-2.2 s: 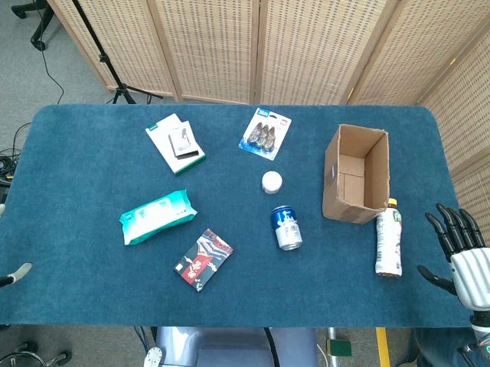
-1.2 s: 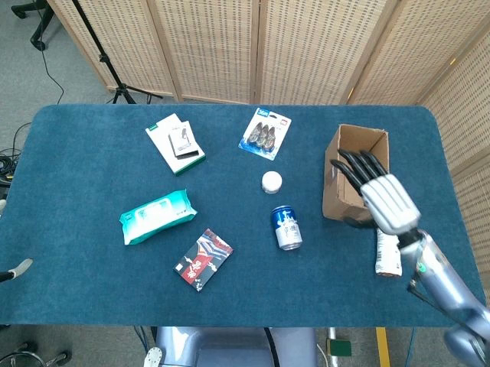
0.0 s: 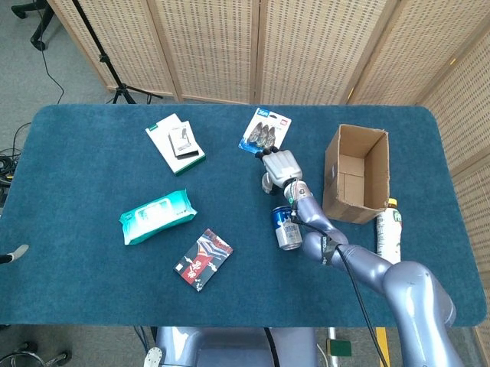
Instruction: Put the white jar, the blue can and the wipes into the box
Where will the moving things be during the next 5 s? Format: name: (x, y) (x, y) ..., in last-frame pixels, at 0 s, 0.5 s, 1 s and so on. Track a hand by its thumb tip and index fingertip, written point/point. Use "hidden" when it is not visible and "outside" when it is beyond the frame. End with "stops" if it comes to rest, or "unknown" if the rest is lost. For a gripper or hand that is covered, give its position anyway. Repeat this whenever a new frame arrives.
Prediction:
small white-lidded jar: (272, 183) (272, 183) (260, 176) (286, 156) (352, 156) (360, 163) (344, 181) stops
left robot hand: (27, 246)/(0, 189) (26, 244)/(0, 187) (28, 245)/(0, 188) (32, 249)/(6, 192) (40, 252)/(18, 194) stops
right robot hand: (271, 192)/(256, 154) (270, 196)/(260, 169) (258, 190)/(248, 161) (281, 172)/(270, 143) (342, 171)/(336, 144) (357, 174)/(350, 142) (355, 171)/(339, 120) (322, 200)/(289, 194) (303, 234)/(271, 229) (299, 238)/(265, 230) (299, 238)/(265, 232)

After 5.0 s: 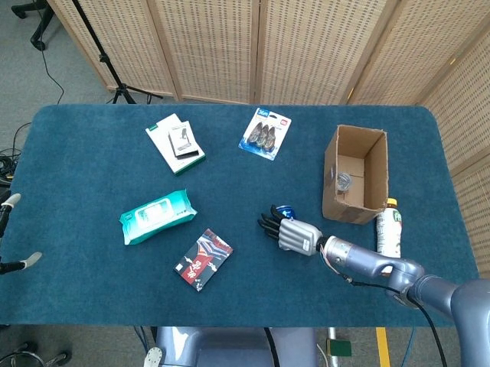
blue and white can: (286, 228) (296, 230) (291, 205) (328, 160) (362, 158) (357, 168) (356, 158) stops
left robot hand: (41, 254)/(19, 195) (41, 254)/(21, 195) (43, 255)/(23, 196) (44, 256)/(25, 197) (48, 256)/(30, 197) (47, 256)/(29, 198) (48, 255)/(31, 196) (62, 250)/(47, 192) (92, 244)/(84, 188) (137, 238)/(139, 186) (164, 234)/(167, 187)
right robot hand: (299, 238)/(265, 232) (304, 232)/(279, 236) (301, 209)/(273, 209) (338, 166)/(309, 161) (368, 165)/(340, 162) (364, 172)/(329, 155) (364, 168)/(334, 139) (394, 205)/(383, 161) (418, 243)/(422, 189) (420, 257)/(428, 202) (418, 258)/(426, 203)

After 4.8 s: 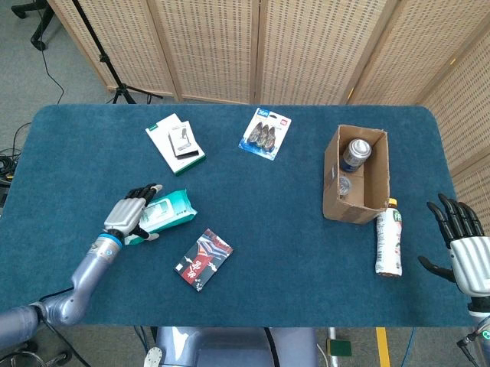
teal pack of wipes: (158, 217) (160, 214) (190, 215) (243, 231) (268, 257) (279, 267) stops
left robot hand: (158, 236)/(162, 186) (168, 229)/(170, 186) (192, 229)/(203, 192) (239, 246)/(268, 212) (266, 263)/(304, 230) (242, 239)/(275, 198) (153, 204)/(160, 150) (74, 216)/(54, 156) (65, 218)/(41, 158) stops
right robot hand: (419, 258)/(427, 203) (417, 258)/(424, 203) (418, 258)/(428, 203) (424, 255)/(438, 200) (427, 254)/(442, 199) (422, 256)/(433, 200) (395, 262)/(388, 217) (337, 267)/(306, 259) (321, 262)/(267, 277) (306, 260)/(249, 283) (305, 256)/(252, 276)

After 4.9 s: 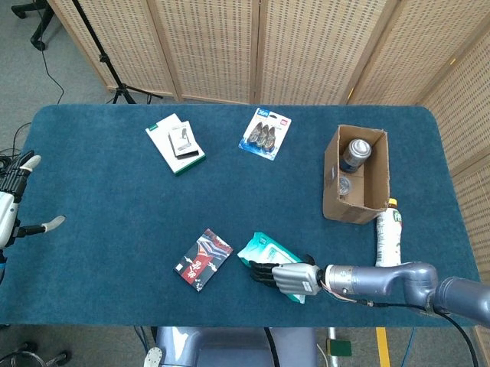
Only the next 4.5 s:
teal pack of wipes: (279, 267) (280, 266) (275, 274) (277, 234) (317, 172) (351, 141) (374, 149) (355, 153) (355, 165) (355, 165)
left robot hand: (64, 217)/(40, 157) (66, 216)/(42, 156) (68, 216)/(44, 156) (66, 217)/(41, 157) (68, 218)/(44, 157) (69, 217)/(47, 158) (72, 217)/(51, 158) (72, 218)/(52, 158) (68, 219)/(46, 158) (60, 221)/(35, 161)
right robot hand: (306, 256)/(251, 275) (301, 258)/(253, 278) (293, 267)/(261, 290) (297, 232)/(268, 255) (335, 175)/(301, 189) (365, 147)/(332, 151) (384, 158)/(351, 161) (379, 170)/(337, 148) (380, 165)/(346, 137) (398, 173)/(372, 141)

